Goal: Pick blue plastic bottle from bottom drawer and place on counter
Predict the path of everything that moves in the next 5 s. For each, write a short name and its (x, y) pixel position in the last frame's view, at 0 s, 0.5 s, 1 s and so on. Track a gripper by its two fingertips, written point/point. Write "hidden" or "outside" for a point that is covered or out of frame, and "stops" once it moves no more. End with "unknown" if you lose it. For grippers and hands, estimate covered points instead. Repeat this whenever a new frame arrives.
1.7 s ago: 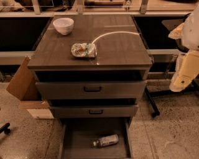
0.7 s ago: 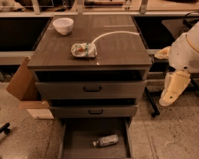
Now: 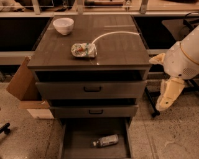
robot gripper: (150, 61)/(158, 109) (144, 68)/(153, 115) (138, 78)/(149, 123) (132, 89)/(144, 131) (127, 101)/(138, 141) (125, 103)/(137, 141) (125, 107)/(136, 144) (123, 113)/(134, 147) (119, 117)/(128, 150) (119, 118)/(127, 150) (117, 119)/(125, 151)

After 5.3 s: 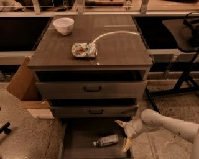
clear plastic bottle with white cap: (107, 141) (107, 141) (107, 141) (107, 141) (107, 141) (107, 141) (107, 141) (106, 142) (106, 142) (110, 139) (116, 133)
robot gripper: (115, 121)/(123, 151) (111, 124)/(119, 153) (108, 126)/(115, 154) (106, 127)/(113, 154) (104, 128)/(111, 154) (101, 129)/(109, 154) (99, 133)/(105, 151) (98, 138)/(102, 149) (99, 139)/(102, 149) (102, 136)/(105, 147) (107, 130)/(110, 141)

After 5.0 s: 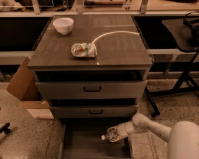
clear plastic bottle with white cap: (116, 133) (122, 125) (129, 118) (135, 112) (142, 105) (146, 102) (151, 98) (160, 86) (165, 74) (166, 63) (160, 54)
robot gripper: (107, 130)/(110, 141) (113, 122)/(117, 133) (119, 115)/(124, 127) (125, 108)/(130, 121) (131, 102)/(136, 115) (135, 98)/(141, 112) (139, 94)/(146, 109) (147, 83)/(154, 97) (151, 72)/(158, 87) (152, 61)/(159, 77) (147, 51)/(153, 68)

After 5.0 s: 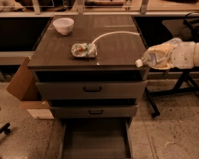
clear plastic bottle with white cap: (160, 54) (158, 37) (155, 27) (143, 21) (133, 19) (124, 18) (117, 18) (112, 22) (110, 26) (109, 28) (106, 33)
robot gripper: (147, 51)/(153, 68) (145, 34)/(150, 53) (142, 24)/(148, 43) (129, 15)/(135, 35) (120, 11)/(125, 31) (113, 10)/(117, 30) (107, 10)/(111, 29) (103, 13)/(107, 32) (101, 18)/(105, 35) (100, 21)/(104, 37) (102, 16)/(105, 43)

